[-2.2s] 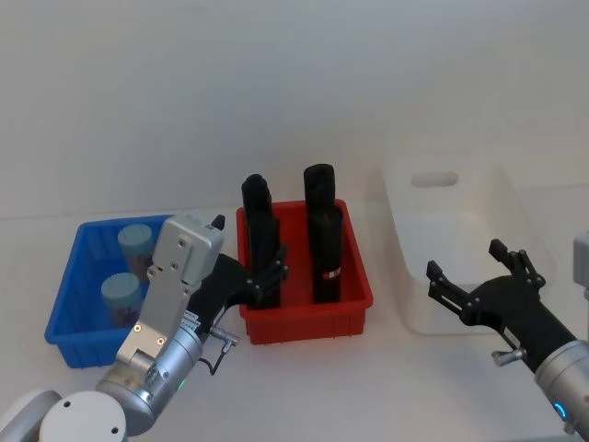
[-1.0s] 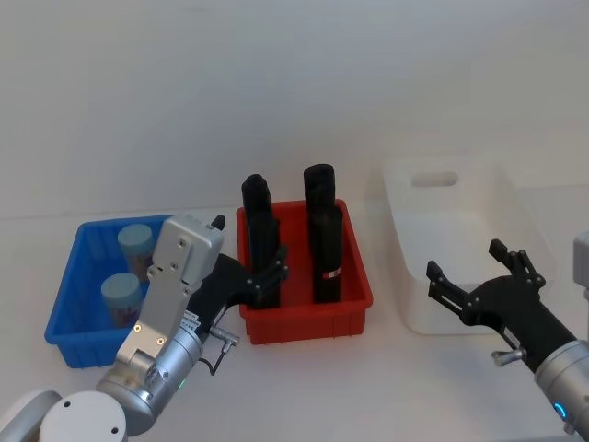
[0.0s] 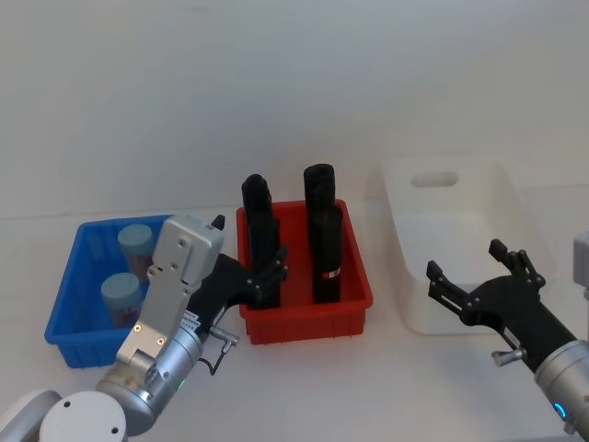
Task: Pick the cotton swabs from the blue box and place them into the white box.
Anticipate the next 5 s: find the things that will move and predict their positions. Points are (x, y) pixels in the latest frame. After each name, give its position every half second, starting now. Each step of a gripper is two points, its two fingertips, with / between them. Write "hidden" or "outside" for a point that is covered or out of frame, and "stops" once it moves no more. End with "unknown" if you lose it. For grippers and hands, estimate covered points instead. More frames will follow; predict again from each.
cotton swab jar with light blue lid: (123, 300) (123, 300) hidden hidden hidden hidden (123, 300) (123, 294) (134, 263) (167, 240) (216, 236)
robot's left gripper: (220, 224)/(280, 252) (200, 227)/(259, 251) (161, 236)/(218, 251) (126, 250)/(181, 260) (105, 265)/(159, 272) (93, 277)/(146, 284) (95, 285)/(143, 291) (103, 278)/(138, 282) (113, 239)/(149, 247) (150, 210)/(185, 224) (203, 203)/(235, 224)

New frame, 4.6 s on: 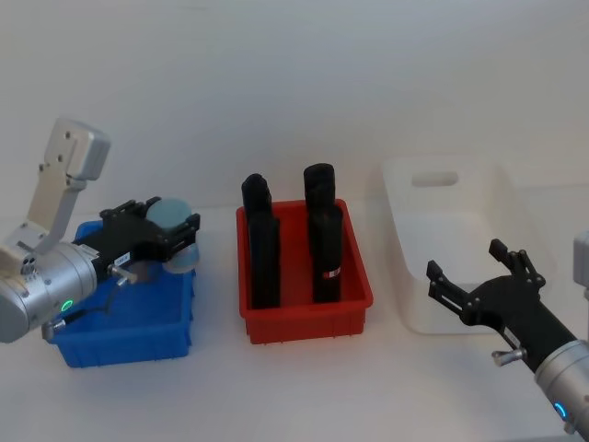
cotton swab jar with light blue lid: (174, 236) (226, 236) (274, 245) (320, 257) (337, 261) (341, 262) (335, 264) stops
robot's left gripper: (160, 207)/(194, 222) (216, 203)/(247, 225) (282, 212)/(308, 240) (324, 221)/(347, 251) (336, 223)/(358, 255) (339, 224)/(361, 256) stops
robot's right gripper: (431, 267)/(491, 246) (431, 267)/(491, 246) (431, 267)/(491, 246) (413, 272)/(471, 247) (372, 292)/(424, 254) (330, 323)/(374, 270) (311, 329)/(353, 272) (312, 341)/(353, 283) (333, 349)/(374, 294) (352, 313)/(398, 271) (346, 296)/(393, 260)

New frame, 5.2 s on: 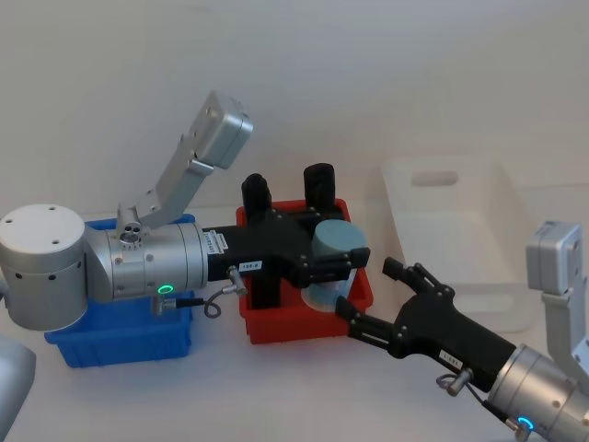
cotton swab jar with light blue lid: (333, 266) (333, 266) (333, 266) (333, 266) (332, 265) (335, 263) (364, 252) (422, 230) (466, 206) (470, 205) (459, 222)
robot's right gripper: (339, 304)/(385, 266) (329, 318)/(374, 278) (322, 301)/(368, 264) (304, 294)/(348, 259) (297, 286)/(327, 264) (296, 286)/(326, 264) (330, 273)/(361, 254) (387, 248)/(420, 234) (439, 215)/(473, 207) (441, 217)/(474, 211) (427, 221)/(473, 213)

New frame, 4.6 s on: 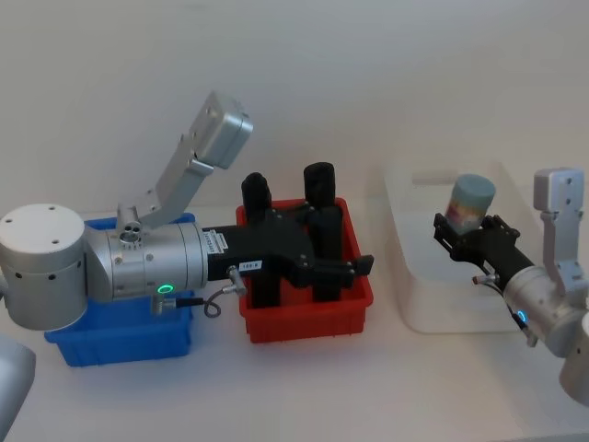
cotton swab jar with light blue lid: (468, 206) (457, 226) (447, 242) stops
robot's left gripper: (334, 218)/(367, 265) (334, 217)/(367, 265) (334, 217)/(367, 265) (334, 218)/(367, 265) (327, 218)/(363, 265) (308, 217)/(350, 262) (284, 217)/(332, 257) (260, 218)/(312, 254) (232, 222)/(290, 252) (221, 224)/(280, 252) (220, 223)/(280, 251)
robot's right gripper: (439, 219)/(471, 213) (426, 220)/(474, 211) (437, 195)/(488, 186) (463, 163)/(519, 155) (460, 177)/(516, 168) (447, 214)/(505, 200) (435, 254)/(494, 234) (431, 267)/(491, 246) (431, 267)/(491, 246) stops

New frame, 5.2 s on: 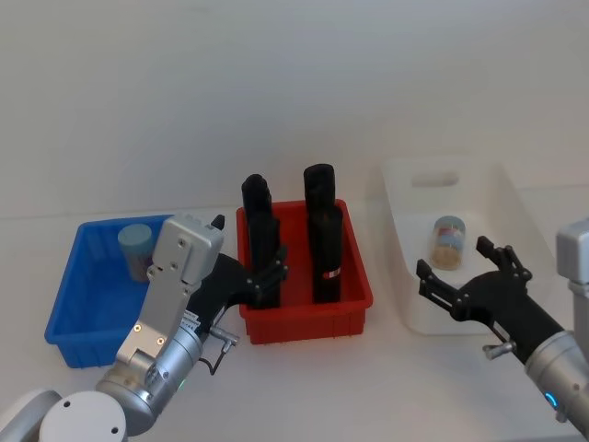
cotton swab jar with light blue lid: (448, 243) (448, 243) (448, 243) (448, 243) (448, 243) (448, 243) hidden hidden (448, 243) (448, 243) (428, 233)
black folded umbrella: (326, 253) (326, 253) (326, 253) (325, 253) (324, 252) (322, 244) (332, 216) (370, 187) (421, 174) (460, 209) (456, 252)
robot's right gripper: (420, 266)/(477, 242) (390, 261)/(441, 235) (352, 251)/(396, 222) (320, 247)/(359, 217) (301, 247)/(334, 220) (301, 233)/(320, 217) (311, 196)/(330, 181) (348, 158)/(370, 145) (409, 149)/(435, 139) (442, 171)/(475, 160) (441, 179)/(496, 162)

